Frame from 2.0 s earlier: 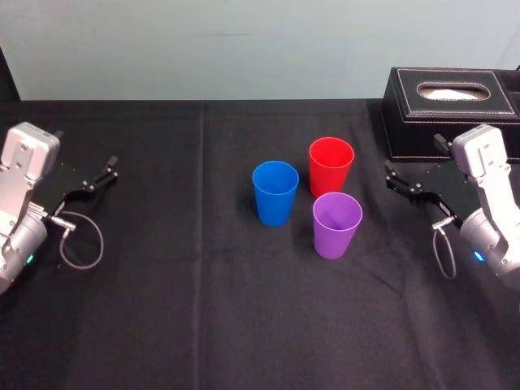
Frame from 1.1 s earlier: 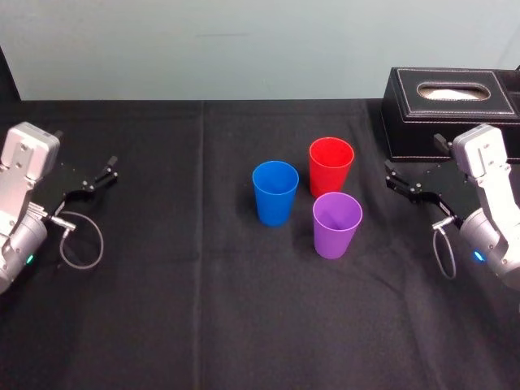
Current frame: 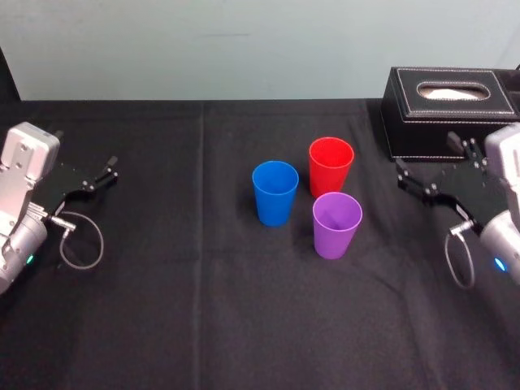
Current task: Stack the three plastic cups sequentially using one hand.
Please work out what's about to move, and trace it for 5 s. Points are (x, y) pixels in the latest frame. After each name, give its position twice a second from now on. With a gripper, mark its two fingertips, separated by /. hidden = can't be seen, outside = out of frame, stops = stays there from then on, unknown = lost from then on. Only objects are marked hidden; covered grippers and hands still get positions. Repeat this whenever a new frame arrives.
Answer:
purple plastic cup: (336, 224) (336, 224) (336, 224) (336, 224) (336, 224) (336, 224) (335, 224) (334, 224) (334, 224) (339, 211) (349, 180)
robot's right gripper: (399, 158)/(447, 136) (378, 229)/(419, 201) (336, 252)/(375, 220) (325, 235)/(365, 207) (310, 225)/(349, 198) (308, 222)/(347, 196) (310, 219)/(343, 197) (312, 218)/(342, 198) (313, 218)/(342, 198) (313, 213)/(343, 193) (324, 179)/(355, 159)

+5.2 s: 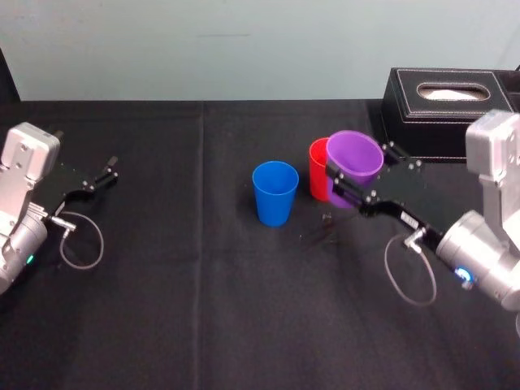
purple plastic cup: (353, 167) (353, 132) (346, 114) (338, 114) (337, 123) (336, 135) (335, 147) (335, 150) (334, 155) (333, 159) (331, 163)
robot's right gripper: (328, 157)/(361, 137) (329, 118)/(363, 99) (324, 97)/(356, 83) (316, 98)/(347, 85) (315, 110)/(346, 97) (317, 122)/(347, 109) (314, 136)/(344, 124) (316, 140)/(346, 127) (315, 139)/(347, 126) (312, 141)/(352, 124) (316, 138)/(356, 120)

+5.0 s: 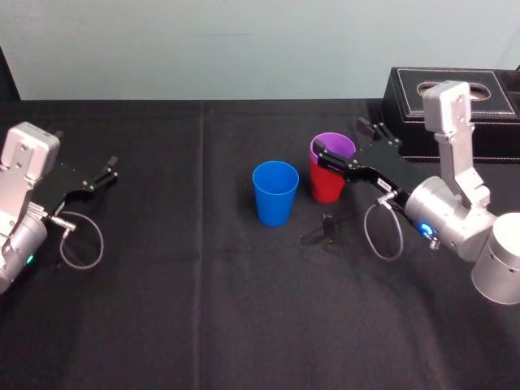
robot's right gripper: (316, 138)/(356, 120) (320, 173)/(361, 148) (310, 226)/(349, 196) (286, 221)/(324, 192) (268, 211)/(307, 185) (260, 200)/(299, 175) (252, 195)/(291, 171) (248, 191)/(287, 167) (248, 189)/(287, 166) (251, 188)/(291, 165) (251, 186)/(291, 164)

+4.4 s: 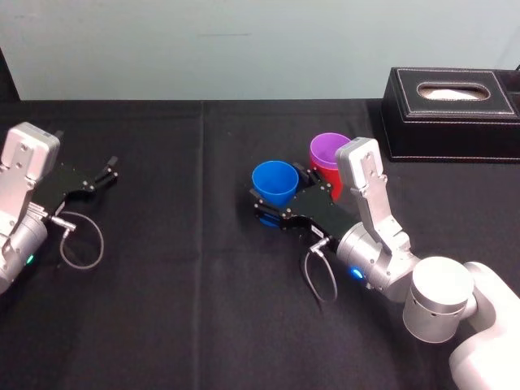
blue plastic cup: (275, 193) (275, 192) (275, 191) (275, 190) (273, 184) (277, 157) (302, 134) (337, 115) (344, 118) (340, 127) (337, 137)
robot's right gripper: (251, 188)/(291, 165) (252, 186)/(292, 164) (251, 186)/(291, 164) (254, 183)/(285, 166) (253, 176)/(282, 158) (255, 151)/(286, 131) (282, 111)/(314, 91) (319, 100)/(352, 83) (323, 107)/(355, 91) (321, 115)/(352, 99) (317, 128)/(348, 113)

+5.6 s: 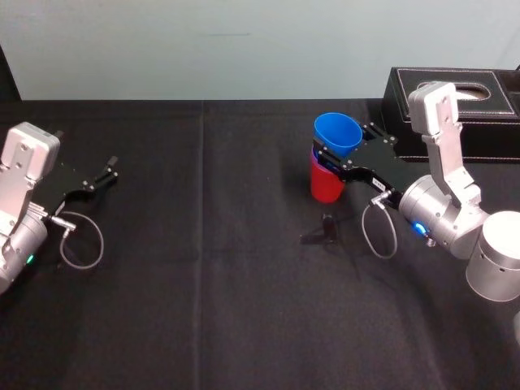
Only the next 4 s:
blue plastic cup: (336, 145) (335, 148) (333, 153) (332, 157) stops
robot's right gripper: (316, 136)/(347, 121) (315, 138)/(345, 123) (313, 139)/(349, 121) (311, 141)/(352, 120) (316, 141)/(359, 118) (358, 176)/(405, 159) (387, 179)/(437, 167) (396, 175)/(447, 163) (396, 175)/(447, 164)

